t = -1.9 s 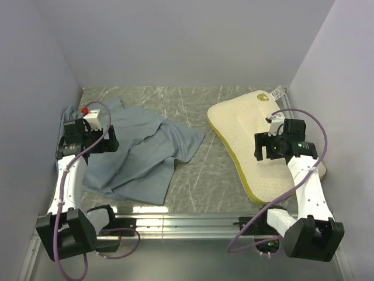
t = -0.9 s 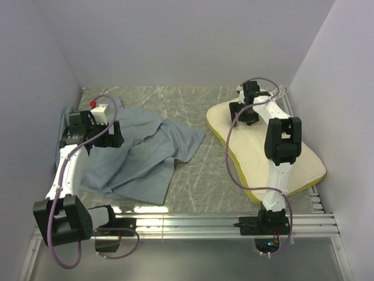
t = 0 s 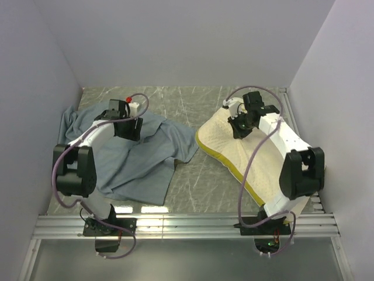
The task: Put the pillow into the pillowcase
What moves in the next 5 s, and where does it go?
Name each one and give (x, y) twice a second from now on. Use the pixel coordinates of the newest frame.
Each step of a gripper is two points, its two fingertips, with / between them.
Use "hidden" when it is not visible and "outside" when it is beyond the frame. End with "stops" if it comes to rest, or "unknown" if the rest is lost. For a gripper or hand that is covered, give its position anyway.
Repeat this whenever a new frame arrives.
cream pillow with yellow edge: (259, 153) (239, 161) (218, 174) (208, 177) (206, 167) (201, 159) (197, 145) stops
blue-grey pillowcase: (127, 152) (127, 152) (127, 150) (127, 148) (127, 147) (127, 146) (125, 141) (124, 140) stops
robot's left gripper: (128, 136)/(139, 139) (135, 136)/(136, 137) (150, 128)/(150, 128) (147, 125)/(147, 125) (147, 131)/(147, 131) (148, 131)/(148, 131) (145, 131)/(147, 132) (116, 150)/(124, 155) (122, 155)/(129, 159) (120, 148)/(130, 152) (130, 155)/(130, 155)
robot's right gripper: (235, 137)/(235, 137) (219, 149)/(219, 149) (195, 174)/(195, 174) (184, 180)/(184, 180) (179, 169)/(179, 169) (174, 146)/(174, 146) (170, 147)/(170, 147) (169, 140)/(169, 140) stops

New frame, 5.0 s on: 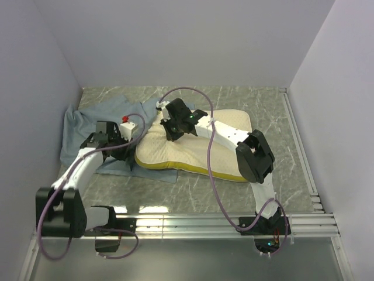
cream pillow with yellow edge: (196, 143) (195, 143) (188, 151) (188, 154) (188, 154) (188, 154) (188, 154) (188, 156) stops
blue-grey pillowcase: (123, 138) (123, 134) (119, 140) (116, 145) (116, 145) (116, 145) (117, 144) (121, 141) (127, 136) stops
robot's left gripper: (130, 155)/(130, 155) (135, 161)/(135, 161) (141, 157)/(144, 160) (129, 121)/(139, 127) (136, 109)/(146, 111) (142, 109)/(152, 111) (157, 111)/(157, 111) (181, 114)/(181, 114) (187, 111)/(197, 112) (97, 95)/(112, 94) (103, 144)/(116, 142)
robot's right gripper: (169, 138)/(169, 138) (166, 131)/(166, 131) (155, 147)/(155, 147) (158, 134)/(168, 131) (178, 122)/(191, 119) (178, 131)/(187, 129) (179, 131)/(179, 131) (177, 127)/(177, 127) (191, 118)/(198, 118) (164, 154)/(173, 143) (163, 179)/(167, 169)

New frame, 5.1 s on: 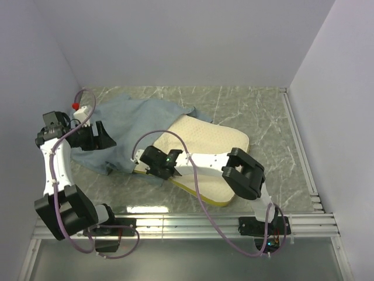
cream pillow with yellow edge: (191, 156) (192, 148) (192, 149) (191, 149) (190, 155) (191, 159) (192, 160) stops
blue-grey pillowcase: (128, 135) (130, 129) (130, 129) (130, 129) (126, 134) (126, 135) (126, 135) (126, 135) (128, 137) (134, 146) (134, 148)
robot's left gripper: (103, 145)/(116, 143) (109, 162)/(118, 175) (136, 164)/(133, 178) (138, 157)/(137, 160) (169, 176)/(169, 176) (166, 170)/(166, 183) (137, 138)/(149, 147) (137, 141)/(145, 147) (164, 145)/(164, 145) (185, 171)/(188, 176) (183, 100)/(194, 110)
robot's right gripper: (164, 172)/(165, 171) (160, 152)/(160, 152) (160, 155)/(160, 155) (159, 154)/(159, 154) (154, 155)/(154, 155) (154, 162)/(154, 161) (163, 143)/(173, 138) (193, 158)/(205, 155) (194, 158)/(203, 156) (194, 158)/(203, 157) (214, 133)/(227, 132)

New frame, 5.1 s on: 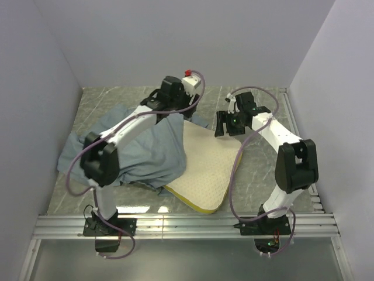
cream pillow with yellow edge: (191, 162) (191, 162) (189, 163) (188, 163) (185, 162) (183, 159) (180, 158) (180, 158) (180, 157) (180, 148) (179, 130)
blue-grey pillowcase: (134, 148) (134, 148) (134, 148) (134, 148) (136, 144) (142, 135) (142, 135) (142, 135) (142, 135) (142, 131) (143, 119)
robot's left gripper: (184, 101)/(196, 110) (176, 113)/(186, 120) (175, 106)/(187, 116) (181, 116)/(186, 120) (203, 119)/(203, 119) (220, 127)/(220, 127) (179, 110)/(191, 121) (108, 117)/(123, 117) (101, 128)/(116, 126) (108, 134)/(120, 133) (116, 137)/(130, 150)
robot's right gripper: (216, 135)/(229, 135) (219, 141)/(232, 141) (218, 143)/(230, 144) (220, 145)/(225, 145) (216, 144)/(216, 144) (215, 138)/(215, 138) (215, 138)/(227, 137) (169, 170)/(178, 155) (155, 199)/(163, 182) (162, 168)/(162, 168) (168, 124)/(168, 124)

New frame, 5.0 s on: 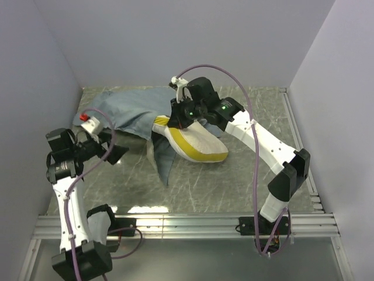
cream pillow with yellow edge: (179, 130) (179, 130) (179, 130) (181, 132) (179, 132) (179, 132) (180, 136) (181, 142) (182, 147) (182, 147) (178, 144)
blue-grey pillowcase: (143, 119) (143, 119) (143, 119) (144, 130) (144, 125) (144, 125) (148, 125) (156, 125) (162, 124) stops
robot's left gripper: (115, 136)/(129, 148) (151, 155)/(145, 175) (166, 170)/(156, 181) (182, 208)/(181, 209) (179, 201)/(168, 219) (181, 174)/(183, 190) (193, 183)/(193, 183) (212, 197)/(207, 221) (200, 190)/(196, 217) (211, 167)/(214, 189) (211, 166)/(212, 167)
robot's right gripper: (168, 124)/(168, 124) (168, 123)/(168, 123) (168, 123)/(168, 123) (165, 126)/(165, 126) (163, 125)/(163, 125) (162, 129)/(162, 129) (161, 131)/(161, 131) (155, 153)/(155, 153) (162, 123)/(170, 122) (233, 122)/(247, 125) (240, 134)/(254, 136)

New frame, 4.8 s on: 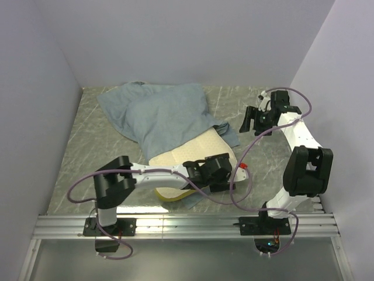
cream pillow with yellow edge: (182, 147) (173, 141) (171, 141) (170, 137) (168, 143) (165, 149) (164, 153) (162, 154) (156, 161) (175, 147) (176, 147)
blue-grey pillowcase: (162, 124) (161, 125) (161, 126) (164, 129) (165, 128) (166, 128) (167, 128) (166, 129) (169, 136) (210, 140) (212, 143)
robot's left gripper: (216, 162)/(220, 181) (201, 152)/(201, 153) (196, 156)/(196, 157) (192, 135)/(192, 135) (204, 156)/(210, 166) (187, 137)/(198, 148) (172, 160)/(185, 166) (170, 145)/(184, 153) (125, 148)/(140, 146) (175, 117)/(186, 118) (137, 118)/(152, 119)
robot's right gripper: (240, 131)/(254, 134) (234, 143)/(247, 144) (218, 139)/(218, 139) (226, 161)/(226, 161) (230, 162)/(230, 162) (216, 177)/(216, 177) (212, 174)/(216, 172) (198, 124)/(208, 121) (183, 162)/(188, 160) (185, 183)/(188, 179) (179, 143)/(189, 137)

